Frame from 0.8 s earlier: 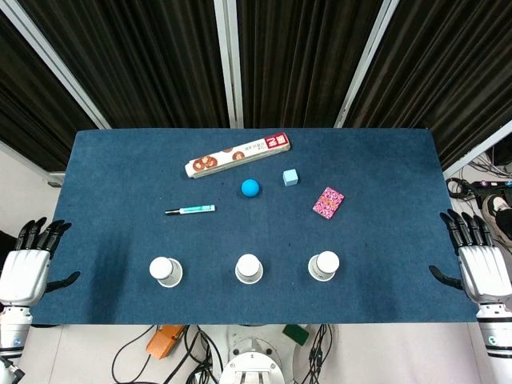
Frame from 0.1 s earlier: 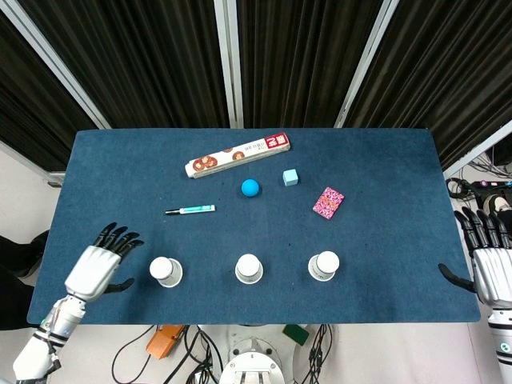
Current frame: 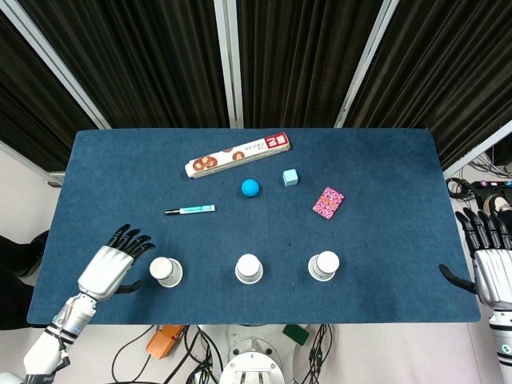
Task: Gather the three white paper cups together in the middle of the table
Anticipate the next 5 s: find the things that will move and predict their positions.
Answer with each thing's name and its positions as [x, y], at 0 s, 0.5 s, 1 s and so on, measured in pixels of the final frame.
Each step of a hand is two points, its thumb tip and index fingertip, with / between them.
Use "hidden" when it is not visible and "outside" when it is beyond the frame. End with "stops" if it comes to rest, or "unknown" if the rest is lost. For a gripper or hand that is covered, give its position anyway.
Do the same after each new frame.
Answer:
white paper cup: [166, 271] [166, 271] [174, 271] [201, 269] [216, 268] stops
white paper cup: [323, 266] [323, 266] [323, 266] [323, 266] [323, 266] [323, 266] [323, 266] [323, 266] [323, 264] [292, 252] [258, 256]
left robot hand: [141, 282]/[155, 246] [152, 285]/[164, 253] [161, 282]/[173, 253] [188, 278]/[201, 250] [204, 277]/[219, 249] [207, 277]/[225, 243] [176, 267]/[190, 226] [146, 264]/[151, 220] [136, 263]/[139, 219] [120, 267]/[121, 222] [115, 269]/[114, 224]
right robot hand: [440, 266]/[456, 213] [439, 267]/[455, 214] [438, 267]/[454, 214] [441, 269]/[458, 216] [445, 270]/[463, 218] [438, 270]/[452, 217] [382, 281]/[372, 230] [340, 277]/[323, 242] [332, 272]/[318, 245] [304, 261]/[289, 233] [270, 264]/[251, 236]

